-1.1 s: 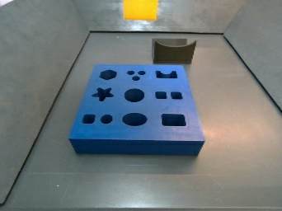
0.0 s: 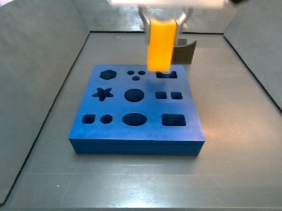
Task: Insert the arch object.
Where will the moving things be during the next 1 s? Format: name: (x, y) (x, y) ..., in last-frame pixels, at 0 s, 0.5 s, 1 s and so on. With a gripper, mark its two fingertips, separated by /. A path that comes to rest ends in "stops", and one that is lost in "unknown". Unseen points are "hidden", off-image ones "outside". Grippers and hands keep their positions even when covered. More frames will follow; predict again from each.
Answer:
yellow arch block: (161, 45) (170, 54) (166, 59)
robot gripper: (148, 43)/(176, 44) (156, 53)/(184, 53) (153, 58)/(180, 59)

